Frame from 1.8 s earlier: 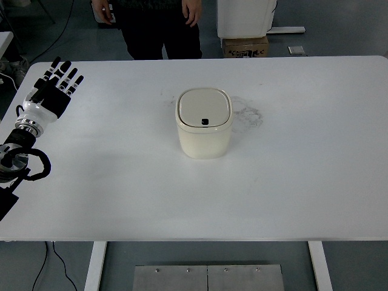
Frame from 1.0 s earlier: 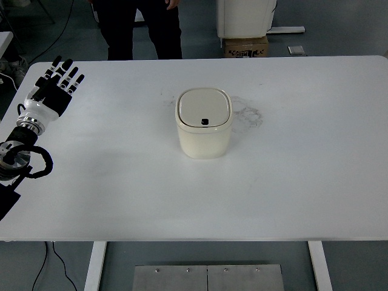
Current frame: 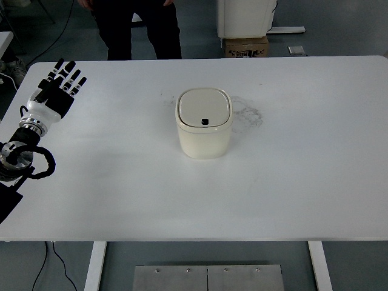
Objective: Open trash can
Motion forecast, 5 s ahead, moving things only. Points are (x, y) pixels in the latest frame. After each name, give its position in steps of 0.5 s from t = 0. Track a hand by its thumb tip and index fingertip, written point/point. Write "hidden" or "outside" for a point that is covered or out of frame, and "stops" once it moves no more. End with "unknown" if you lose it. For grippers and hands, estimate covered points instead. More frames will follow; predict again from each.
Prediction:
black and white robot hand: (73, 62)/(62, 59) (86, 39)/(73, 33) (121, 22)/(105, 7) (173, 60)/(173, 18) (180, 107)/(201, 60) (177, 141)/(212, 97) (179, 150)/(216, 110) (180, 153)/(217, 114) stops

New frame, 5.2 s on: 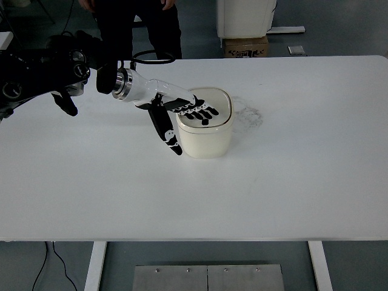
small cream trash can with lid: (205, 122) (206, 122) (207, 122) (208, 122) (208, 122) (208, 119) (208, 112) stops
black and white robot hand: (181, 153)/(218, 114) (182, 147)/(218, 107) (183, 151)/(220, 111) (185, 155)/(222, 116) (185, 152)/(221, 112) (188, 125)/(215, 85) (196, 70)/(204, 29) (150, 41)/(144, 12) (92, 48)/(79, 29) (52, 64)/(37, 52) (43, 78)/(27, 69)

